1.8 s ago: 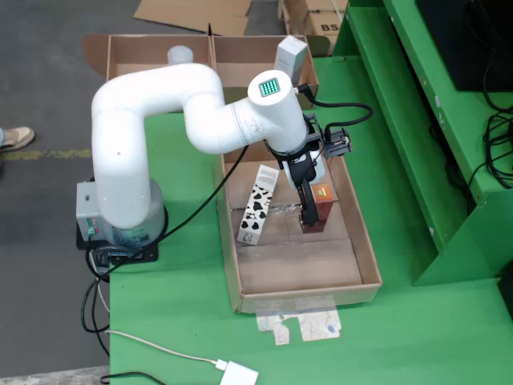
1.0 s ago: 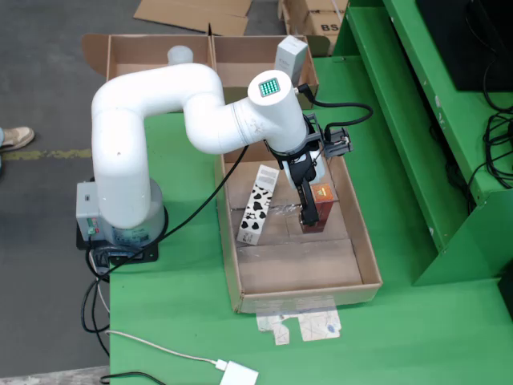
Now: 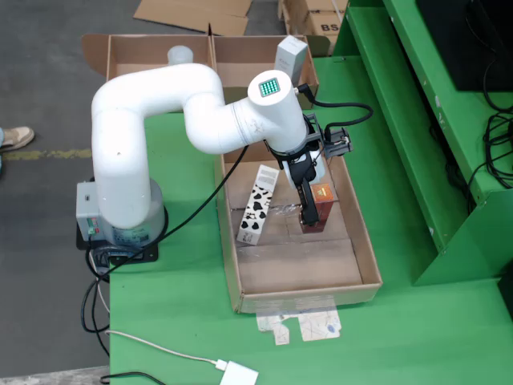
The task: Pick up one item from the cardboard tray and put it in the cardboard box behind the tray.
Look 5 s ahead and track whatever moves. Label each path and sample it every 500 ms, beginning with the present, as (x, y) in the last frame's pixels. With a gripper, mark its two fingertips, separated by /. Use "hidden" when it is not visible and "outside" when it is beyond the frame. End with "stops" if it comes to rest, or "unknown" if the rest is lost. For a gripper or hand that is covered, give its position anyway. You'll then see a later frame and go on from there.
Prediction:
black two-finger gripper: (309, 223)/(297, 173) (308, 223)/(297, 173) (308, 223)/(297, 173) (308, 215)/(298, 166) (309, 201)/(299, 153) (312, 191)/(301, 144) (316, 205)/(310, 156) (361, 203)/(346, 156) (395, 206)/(375, 160) (400, 191)/(379, 150) (386, 158)/(367, 119)

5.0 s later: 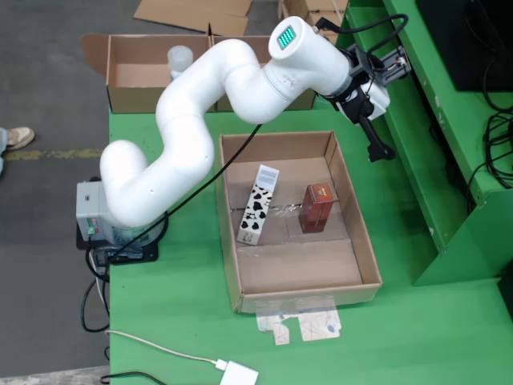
black two-finger gripper: (386, 158)/(367, 119) (361, 172)/(346, 128) (352, 183)/(340, 137) (345, 192)/(336, 144) (345, 197)/(336, 148) (346, 201)/(337, 152) (348, 205)/(339, 156) (349, 209)/(340, 160) (351, 213)/(341, 163) (351, 217)/(341, 167) (350, 222)/(340, 172)

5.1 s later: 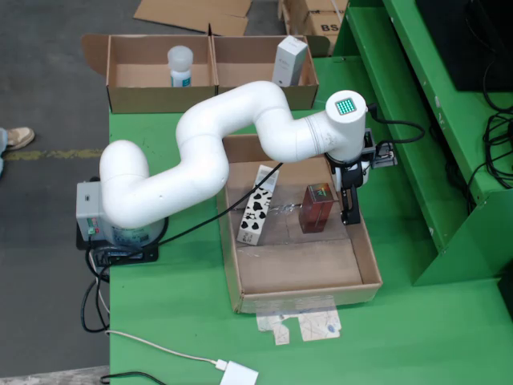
black two-finger gripper: (350, 222)/(340, 172) (347, 229)/(339, 178) (341, 231)/(336, 181) (346, 223)/(338, 173) (349, 216)/(339, 166) (338, 224)/(330, 174) (329, 232)/(324, 181) (330, 233)/(325, 183) (330, 233)/(325, 183) (330, 232)/(325, 183) (328, 225)/(324, 189)

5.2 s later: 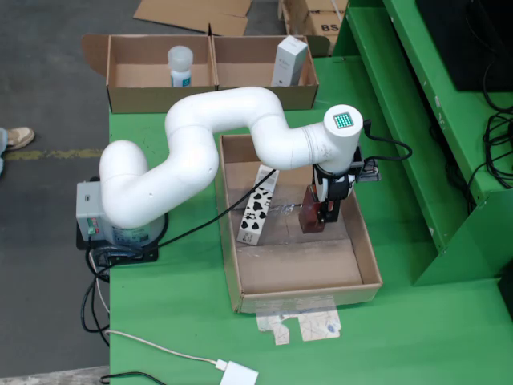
dark red carton: (317, 208) (317, 209) (317, 209) (318, 207) (315, 196) (312, 184) (313, 180) (314, 178) (315, 176) (350, 141) (351, 114)
black two-finger gripper: (326, 221)/(324, 193) (325, 217)/(323, 197) (325, 217)/(323, 197) (326, 216)/(323, 195) (321, 204)/(318, 184) (317, 192)/(313, 172) (316, 188)/(313, 168) (317, 185)/(314, 165) (318, 183)/(316, 163) (352, 147)/(343, 129) (355, 123)/(344, 106)

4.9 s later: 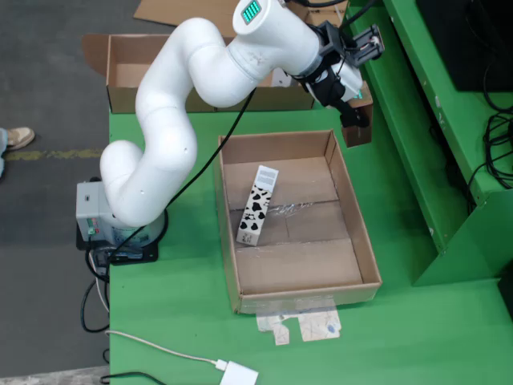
dark red carton: (354, 115) (337, 111) (311, 102) (292, 94) (273, 74) (244, 64) (217, 60) (196, 57) (179, 53) (159, 53) (140, 56)
black two-finger gripper: (358, 124)/(347, 107) (342, 117)/(331, 101) (322, 104)/(306, 90) (304, 94)/(286, 80) (285, 71)/(265, 59) (258, 59)/(236, 50) (230, 53)/(206, 46) (209, 48)/(184, 44) (191, 45)/(166, 42) (172, 45)/(147, 43) (153, 47)/(127, 48)

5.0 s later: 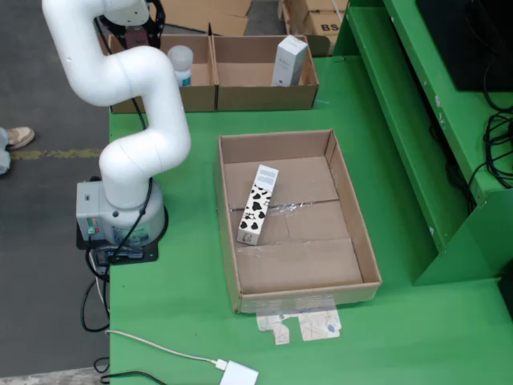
dark red carton: (140, 56) (135, 56) (146, 45) (160, 38) (151, 14) (147, 2) (153, 13) (164, 42) (172, 56) (176, 63) (176, 69)
white bottle with teal label: (180, 69) (180, 69) (180, 69) (198, 67) (184, 49) stops
black two-finger gripper: (153, 47)/(127, 48) (147, 46)/(121, 48) (155, 34)/(131, 37) (168, 26)/(145, 33) outside outside (163, 2)/(142, 1) (175, 30)/(151, 30) (184, 46)/(160, 46) (188, 54)/(163, 53) (188, 62)/(163, 60)

